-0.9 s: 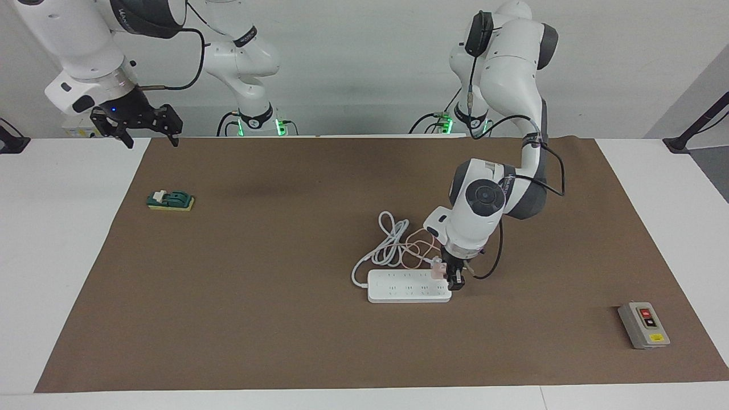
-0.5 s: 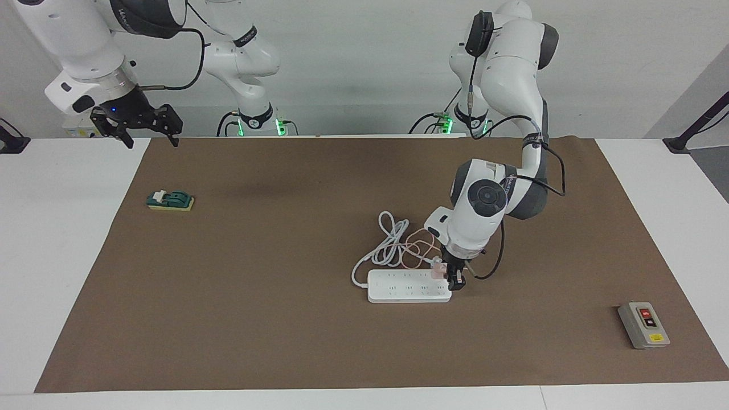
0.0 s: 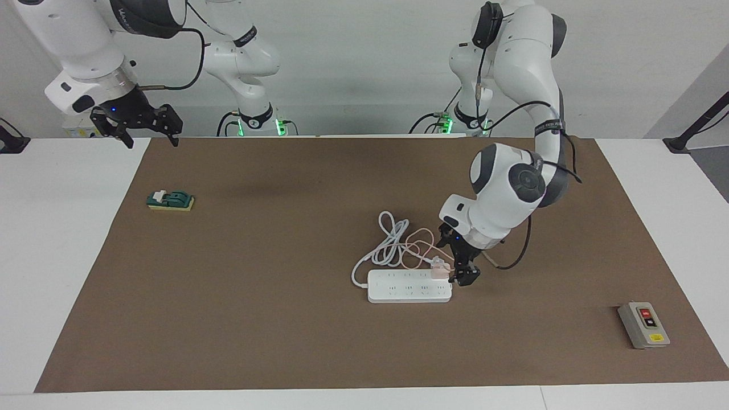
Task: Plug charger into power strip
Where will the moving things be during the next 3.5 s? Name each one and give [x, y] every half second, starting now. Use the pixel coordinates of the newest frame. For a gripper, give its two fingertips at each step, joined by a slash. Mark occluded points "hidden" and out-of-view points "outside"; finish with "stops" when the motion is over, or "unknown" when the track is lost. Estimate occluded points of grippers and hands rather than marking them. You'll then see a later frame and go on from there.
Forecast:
robot's left gripper: [441, 249]/[452, 280] [454, 207]/[474, 237] [493, 175]/[526, 197] [506, 174]/[544, 180] [511, 166]/[550, 171] [525, 159]/[563, 161] [547, 148]/[584, 146] [546, 151]/[582, 148]

